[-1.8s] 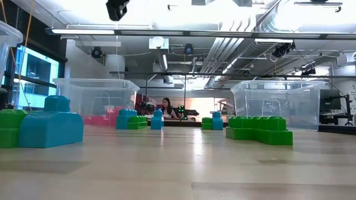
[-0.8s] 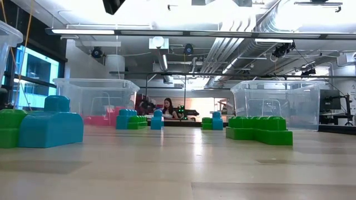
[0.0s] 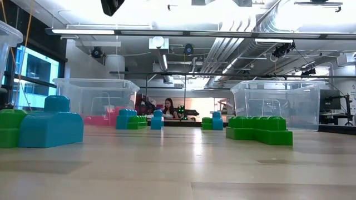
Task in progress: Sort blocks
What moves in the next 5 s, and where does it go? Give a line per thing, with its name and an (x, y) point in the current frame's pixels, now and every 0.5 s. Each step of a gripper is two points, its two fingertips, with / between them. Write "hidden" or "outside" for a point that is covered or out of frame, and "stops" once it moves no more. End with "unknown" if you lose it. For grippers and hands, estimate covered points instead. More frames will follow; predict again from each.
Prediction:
pink block: hidden (322, 119) (276, 81) hidden hidden hidden hidden hidden hidden hidden hidden
robot's left gripper: outside outside outside outside outside outside outside outside outside (108, 30)/(112, 31) (94, 81)/(98, 81)
robot's right gripper: outside (322, 110)/(322, 110) (277, 75)/(277, 75) (199, 12)/(199, 12) outside outside outside outside outside outside outside

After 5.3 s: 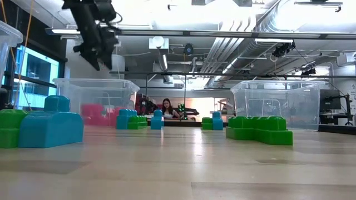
pink block: (92, 113) (93, 121) (93, 121) (93, 121) (93, 121) (93, 121) (93, 121) (93, 121) hidden (93, 121) (93, 121)
rounded blue block: (51, 123) (51, 123) (51, 123) (51, 123) (52, 123) (56, 124) (57, 124) (63, 125) (82, 109) (144, 21) (165, 14)
robot's left gripper: (99, 70)/(110, 70) (136, 37)/(145, 17) (66, 71)/(94, 38) (73, 69)/(99, 57) (57, 107)/(77, 106) (89, 108)/(111, 99) (56, 104)/(85, 99) (57, 122)/(91, 121) (65, 138)/(79, 139) (154, 33)/(158, 27) (166, 18)/(165, 14)

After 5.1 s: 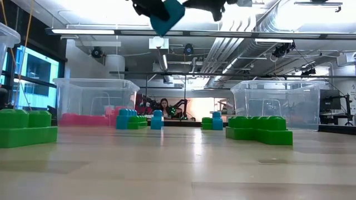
rounded blue block: (167, 16) (177, 13) (179, 13) (206, 27) (265, 65) (268, 93) (269, 117) stops
robot's left gripper: (169, 23)/(168, 20) (180, 19)/(180, 14) (181, 18)/(181, 13) (133, 22)/(132, 17) (133, 25)/(136, 8) (134, 10)/outside (134, 12)/outside (144, 14)/outside (145, 11)/outside (145, 13)/outside (144, 19)/outside
robot's right gripper: outside/(182, 6) (183, 9)/(183, 17) (183, 12)/(183, 13) (208, 25)/(208, 25) (271, 59)/(271, 59) (269, 73)/(276, 74) (259, 44)/(268, 53) (253, 14)/(254, 19) outside outside outside

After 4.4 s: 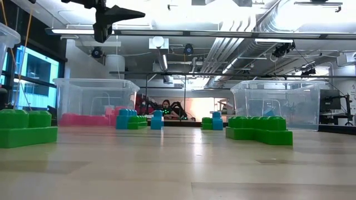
blue block: hidden hidden hidden hidden hidden hidden hidden (264, 56) (258, 105) hidden hidden
robot's left gripper: (146, 13)/outside (144, 18)/outside (144, 20)/outside (143, 22)/(145, 3) (142, 25)/(144, 5) (141, 27)/(144, 9) outside outside (158, 2)/outside (162, 22)/(166, 12) (154, 33)/(156, 23)
robot's right gripper: outside outside outside outside outside outside (344, 60)/(341, 60) (267, 47)/(267, 47) (258, 79)/(263, 79) (236, 57)/(243, 62) (206, 74)/(206, 74)

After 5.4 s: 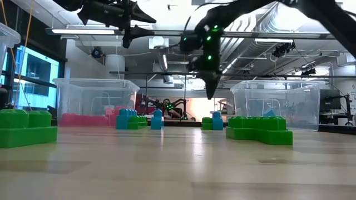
robot's left gripper: (155, 33)/(156, 23) (155, 33)/(156, 23) (155, 33)/(156, 23) (155, 33)/(156, 23) (155, 33)/(156, 23) (154, 35)/(156, 25) (153, 39)/(155, 29) stops
robot's right gripper: (211, 96)/(211, 96) (215, 104)/(215, 104) (215, 106)/(215, 106) (215, 105)/(215, 105) (214, 108)/(214, 108) (216, 110)/(216, 110) (216, 111)/(216, 111) (210, 110)/(210, 110) (212, 87)/(212, 87) (225, 111)/(225, 111) (220, 106)/(220, 106)

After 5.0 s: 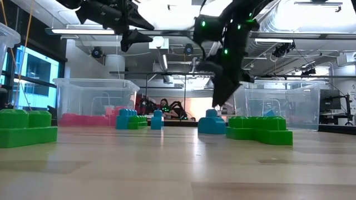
rounded blue block: (212, 123) (212, 123) (212, 123) (212, 123) (212, 123) (212, 122) (212, 122) (211, 111) (209, 100) (195, 69) (181, 35)
robot's left gripper: (153, 40)/(154, 30) (153, 40)/(154, 30) (153, 40)/(154, 30) (153, 41)/(154, 31) (152, 46)/(153, 37) (174, 56)/(176, 47) (205, 104)/(207, 101) (210, 129)/(212, 128) (215, 125)/(216, 124) (193, 67)/(192, 63) (179, 44)/(179, 42)
robot's right gripper: (220, 106)/(220, 106) (214, 108)/(214, 108) (234, 114)/(234, 114) (221, 118)/(221, 118) (229, 119)/(229, 119) (241, 78)/(241, 78) (243, 56)/(243, 56) (242, 55)/(242, 55) (242, 55)/(242, 55) (211, 41)/(212, 42) (189, 23)/(192, 26)

